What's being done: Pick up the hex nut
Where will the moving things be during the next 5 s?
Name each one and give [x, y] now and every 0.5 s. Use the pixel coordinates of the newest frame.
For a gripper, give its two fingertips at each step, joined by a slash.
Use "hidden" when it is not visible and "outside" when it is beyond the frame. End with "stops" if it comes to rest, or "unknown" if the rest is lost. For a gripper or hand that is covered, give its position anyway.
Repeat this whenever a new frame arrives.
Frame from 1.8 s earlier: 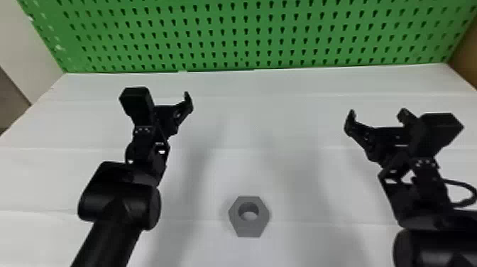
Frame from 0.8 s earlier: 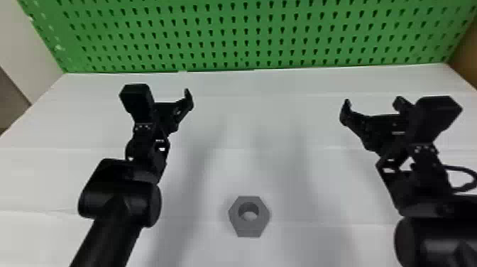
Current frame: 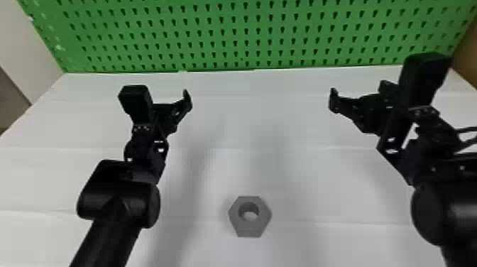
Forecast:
robot's right gripper: [333, 93]/[379, 86] [324, 99]/[366, 90] [311, 110]/[351, 100] [301, 127]/[338, 115] [282, 148]/[316, 135] [271, 160]/[303, 144] [264, 173]/[294, 156] [255, 180]/[283, 161] [251, 191]/[279, 172] [249, 205]/[276, 185] [247, 209]/[272, 188]

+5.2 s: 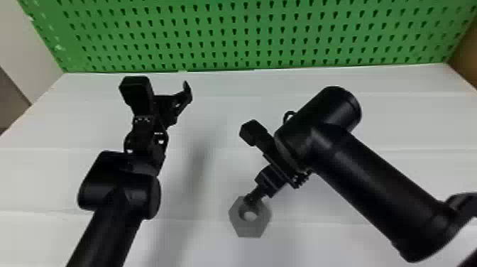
gray hex nut: [250, 216] [250, 216] [250, 216] [254, 209] [253, 201] [250, 187] [252, 167] [263, 147] [281, 131] [302, 120] [325, 112]
robot's right gripper: [245, 210]/[271, 190] [246, 213]/[270, 192] [249, 215]/[268, 198] [255, 209]/[261, 203] [254, 207]/[259, 202] [248, 194]/[254, 189] [253, 168]/[259, 164] [266, 146]/[272, 144] [287, 130]/[294, 129] [302, 119]/[309, 118] [331, 113]/[338, 113]

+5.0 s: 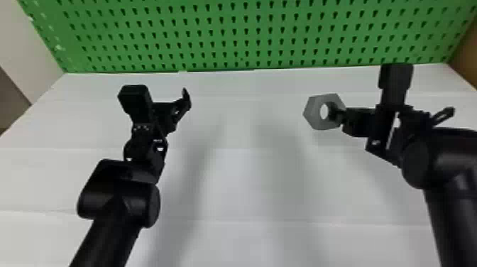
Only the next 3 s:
gray hex nut: [325, 112] [348, 109] [359, 115] [357, 114] [355, 111] [352, 108] [350, 106]
robot's left gripper: [148, 91]/[187, 90] [148, 92]/[187, 91] [148, 92]/[187, 91] [148, 97]/[187, 95] [142, 106]/[181, 103] [144, 107]/[182, 105] [144, 104]/[182, 100]
robot's right gripper: [331, 113]/[338, 113] [357, 109]/[365, 110] [367, 115]/[376, 115] [367, 118]/[377, 118] [364, 108]/[373, 108] [362, 108]/[372, 107] [358, 103]/[368, 103]

